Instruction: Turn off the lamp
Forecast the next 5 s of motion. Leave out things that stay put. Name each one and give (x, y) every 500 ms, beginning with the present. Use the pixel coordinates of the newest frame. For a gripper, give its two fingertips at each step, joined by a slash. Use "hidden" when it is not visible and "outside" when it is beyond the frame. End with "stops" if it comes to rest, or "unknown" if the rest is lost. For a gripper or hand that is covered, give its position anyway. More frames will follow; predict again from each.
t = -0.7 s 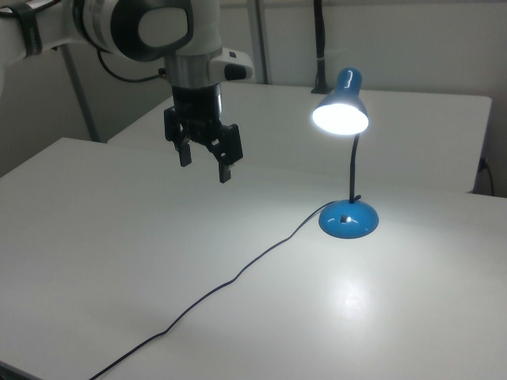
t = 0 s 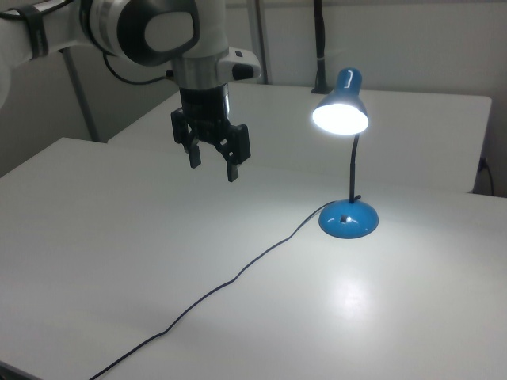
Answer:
gripper: (234, 178)/(199, 166) (250, 183)/(243, 181) (307, 204)/(307, 204) (336, 215)/(335, 215) (344, 216)/(344, 216) (343, 217)/(343, 217) (343, 219)/(343, 219) (344, 220)/(343, 220) (344, 221)/(343, 221) (343, 222)/(342, 222) (308, 192)/(307, 192)

